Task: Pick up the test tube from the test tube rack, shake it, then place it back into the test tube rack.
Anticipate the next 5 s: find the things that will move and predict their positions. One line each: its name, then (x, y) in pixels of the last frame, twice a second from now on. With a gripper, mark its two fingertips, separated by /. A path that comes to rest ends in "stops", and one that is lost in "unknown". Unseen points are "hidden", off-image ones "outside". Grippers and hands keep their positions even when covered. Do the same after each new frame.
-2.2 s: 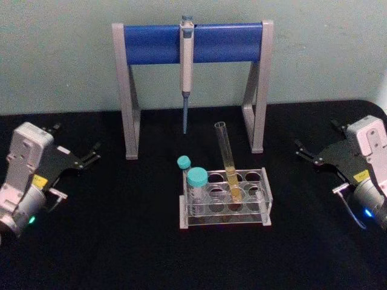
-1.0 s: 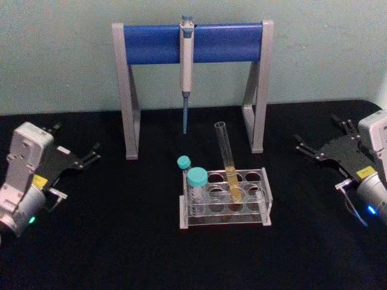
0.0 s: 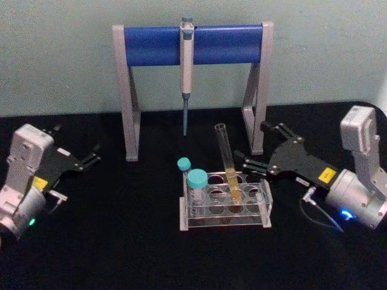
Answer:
glass test tube with yellow liquid: (229, 164) (229, 164) (229, 164) (229, 164) (229, 164) (229, 164) (229, 163) (236, 144) (246, 122) (252, 111) (252, 118)
robot's right gripper: (238, 157)/(264, 129) (219, 161)/(242, 135) (215, 164)/(238, 138) (215, 164)/(237, 138) (217, 161)/(235, 140) (222, 155)/(230, 146) (224, 153)/(230, 147) (229, 146)/(234, 140) (252, 106)/(258, 100) (255, 102)/(262, 96) (255, 103)/(261, 96)

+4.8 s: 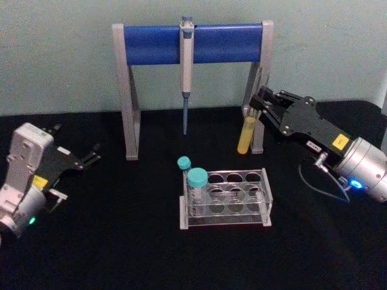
glass test tube with yellow liquid: (253, 111) (251, 128) (271, 140) (281, 112) (259, 97) (252, 130) (284, 129) (268, 115) (252, 100) (266, 129) (277, 107)
robot's right gripper: (256, 103)/(262, 96) (251, 111)/(256, 104) (273, 133)/(277, 125) (284, 101)/(291, 94) (261, 88)/(268, 82) (256, 117)/(260, 111) (284, 123)/(289, 115) (281, 93)/(288, 86) (255, 90)/(261, 85) (267, 118)/(272, 111) (277, 99)/(283, 92)

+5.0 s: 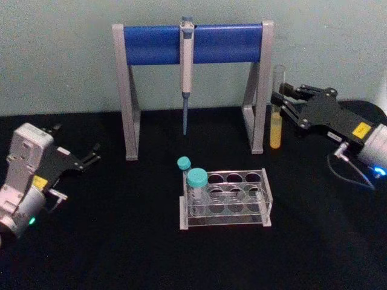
glass test tube with yellow liquid: (277, 107) (257, 102) (250, 110) (265, 118) (268, 119) (266, 117) (252, 128) (242, 140) (237, 150) (235, 157) (234, 162)
robot's right gripper: (277, 99)/(283, 92) (258, 86)/(264, 80) (253, 105)/(258, 99) (274, 114)/(279, 107) (270, 111)/(275, 104) (269, 110)/(274, 103) (254, 121)/(259, 113) (242, 133)/(247, 127) (238, 142)/(242, 136) (235, 148)/(240, 142) (234, 153)/(238, 147)

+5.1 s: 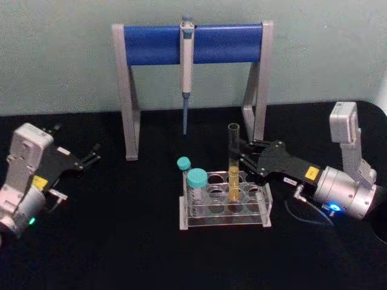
robot's right gripper: (233, 154)/(238, 147) (232, 157)/(237, 151) (231, 158)/(236, 152) (231, 158)/(236, 152) (227, 161)/(237, 147) (224, 168)/(242, 142) (223, 167)/(242, 140) (269, 106)/(302, 89) (295, 135)/(330, 123) (293, 150)/(327, 138) (294, 148)/(328, 137)

